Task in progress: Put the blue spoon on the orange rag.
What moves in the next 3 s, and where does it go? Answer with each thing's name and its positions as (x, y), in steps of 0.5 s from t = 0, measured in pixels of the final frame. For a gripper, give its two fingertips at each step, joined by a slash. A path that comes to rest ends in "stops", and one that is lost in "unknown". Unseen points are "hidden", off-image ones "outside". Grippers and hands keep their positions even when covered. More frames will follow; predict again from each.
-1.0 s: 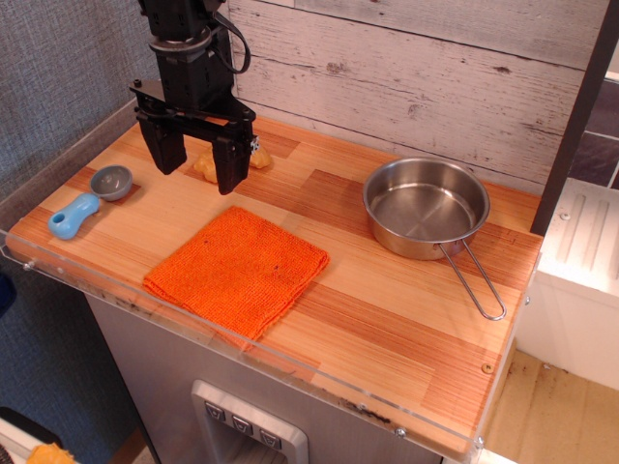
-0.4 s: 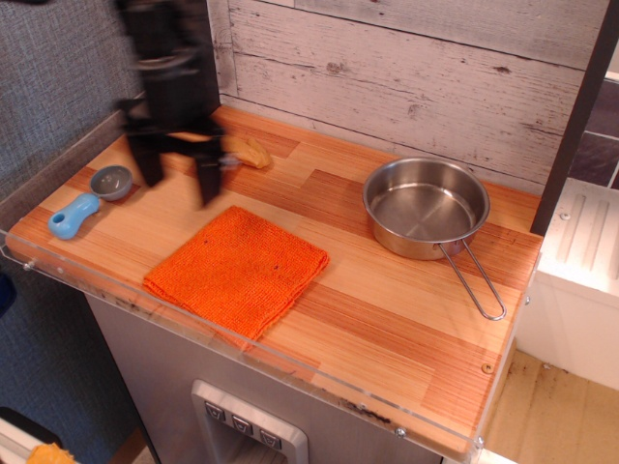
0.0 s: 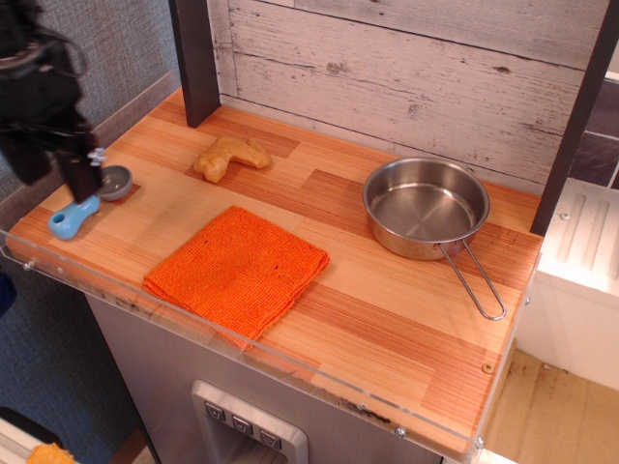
blue-handled spoon with gray bowl: (91, 202) (91, 202) (99, 203) (113, 201) (181, 178) (206, 215) (231, 251)
black robot gripper: (32, 182)/(84, 200) (50, 206)/(99, 228) (53, 230)/(100, 250) (77, 234)/(107, 245) (142, 212)/(174, 223) (161, 234)/(203, 253) (179, 256)/(232, 283)

